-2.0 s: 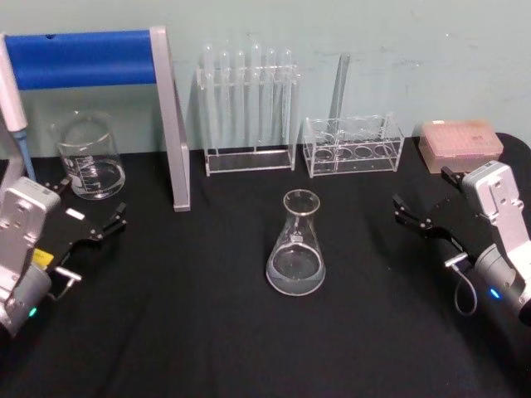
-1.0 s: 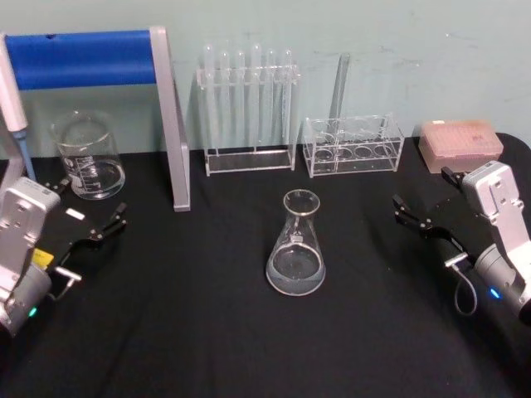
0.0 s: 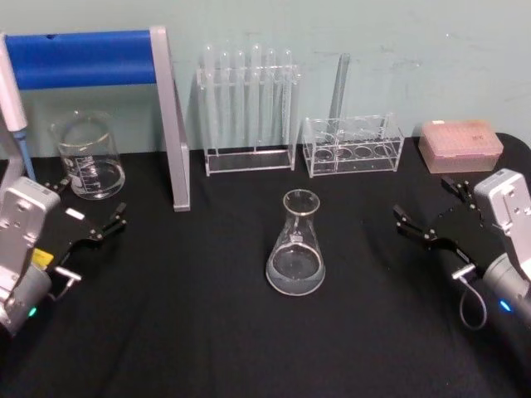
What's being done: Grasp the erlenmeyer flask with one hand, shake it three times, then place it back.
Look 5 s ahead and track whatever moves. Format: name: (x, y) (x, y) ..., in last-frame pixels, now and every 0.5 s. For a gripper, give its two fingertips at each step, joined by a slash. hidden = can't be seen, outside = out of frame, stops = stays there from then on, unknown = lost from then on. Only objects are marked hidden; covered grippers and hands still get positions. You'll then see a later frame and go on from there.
glass erlenmeyer flask: (296, 247) (296, 247) (296, 247) (296, 247) (296, 247) (296, 247) (296, 247) (297, 246) (300, 243) (303, 235) (303, 225)
robot's right gripper: (400, 209)/(446, 180) (380, 225)/(425, 195) (344, 242)/(383, 210) (314, 242)/(352, 210) (295, 234)/(332, 203) (279, 224)/(317, 194) (275, 218)/(313, 189) (277, 216)/(311, 190) (285, 210)/(303, 196) (288, 197)/(306, 184) (294, 167)/(313, 153)

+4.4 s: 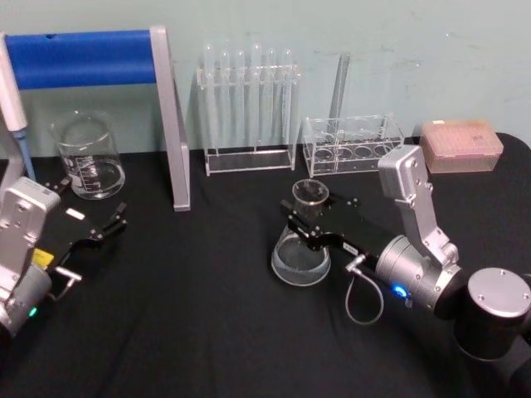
glass erlenmeyer flask: (303, 237) (303, 227) (303, 217) (303, 207) (279, 222) (256, 237) (287, 221) (331, 197) (376, 173) (329, 199) (283, 225)
robot's right gripper: (287, 202)/(305, 189) (293, 171)/(313, 158) (296, 162)/(316, 148) (284, 171)/(304, 157) (239, 198)/(259, 181) (221, 210)/(241, 191) (277, 171)/(298, 157) (344, 141)/(366, 132) (364, 136)/(387, 127) (307, 160)/(328, 148) (258, 188)/(279, 172)

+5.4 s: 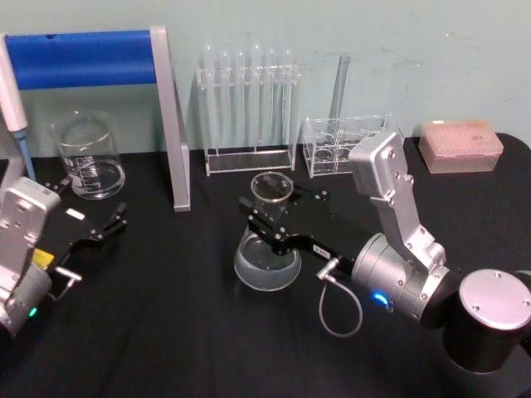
glass erlenmeyer flask: (268, 235) (320, 200) (364, 178) (377, 170) (329, 193) (275, 221) (283, 216) (301, 203) (352, 176) (382, 164) (381, 166)
robot's right gripper: (246, 200)/(267, 183) (305, 160)/(326, 148) (370, 129)/(392, 120) (373, 129)/(395, 121) (305, 157)/(327, 145) (253, 185)/(274, 169) (247, 191)/(267, 173) (284, 165)/(304, 151) (339, 137)/(361, 126) (372, 126)/(394, 116) (368, 128)/(391, 119)

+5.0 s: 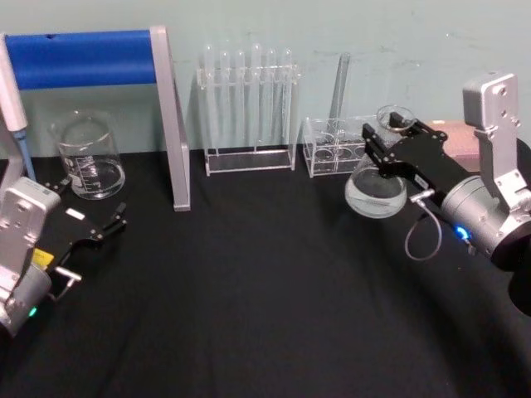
glass erlenmeyer flask: (381, 166) (351, 179) (324, 192) (314, 196) (304, 212) (300, 227) (300, 234) (299, 240) stops
robot's right gripper: (368, 128)/(391, 119) (336, 143)/(357, 132) (308, 154)/(329, 141) (298, 160)/(319, 146) (286, 177)/(306, 163) (282, 195)/(301, 181) (284, 200)/(303, 187) (282, 207)/(301, 194) (281, 212)/(300, 198) (281, 212)/(300, 198) (273, 218)/(308, 193)

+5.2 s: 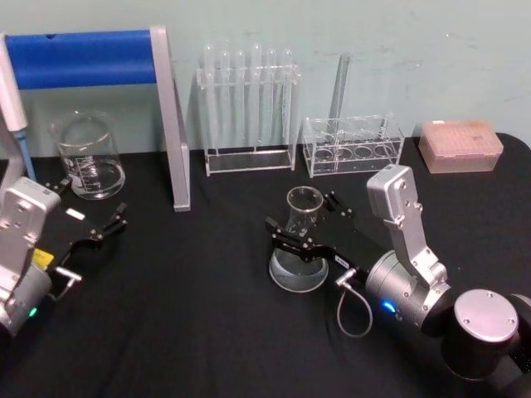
robot's right gripper: (271, 221)/(312, 191) (273, 221)/(313, 192) (291, 235)/(331, 204) (319, 243)/(358, 211) (358, 212)/(401, 186) (366, 197)/(411, 171) stops

